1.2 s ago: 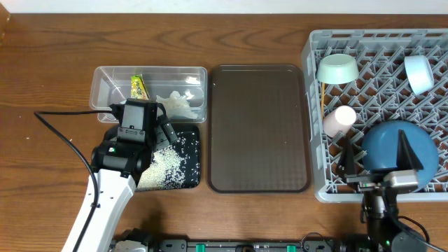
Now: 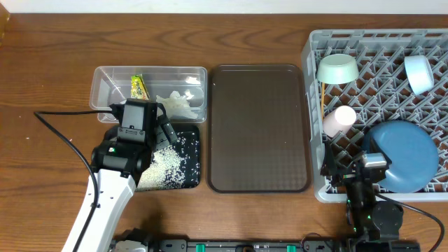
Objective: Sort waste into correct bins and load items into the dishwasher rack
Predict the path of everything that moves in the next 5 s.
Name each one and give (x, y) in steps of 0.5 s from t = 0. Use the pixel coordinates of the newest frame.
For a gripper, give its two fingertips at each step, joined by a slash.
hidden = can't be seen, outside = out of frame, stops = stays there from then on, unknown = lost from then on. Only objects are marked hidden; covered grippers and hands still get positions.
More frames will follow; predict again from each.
left gripper: (120, 131)/(167, 137) (120, 131)/(167, 137) (120, 131)/(167, 137) (120, 131)/(166, 137) (116, 133)/(161, 135) (109, 141)/(149, 134) (108, 157)/(141, 146) (111, 163)/(142, 148) (110, 152)/(139, 139) (113, 147)/(141, 134) (113, 146)/(150, 137)

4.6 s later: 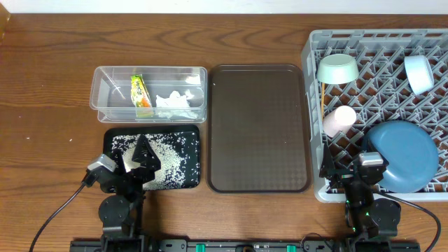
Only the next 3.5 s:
left gripper: (115, 148)/(142, 134) (113, 146)/(152, 137) (112, 144)/(155, 137) stops

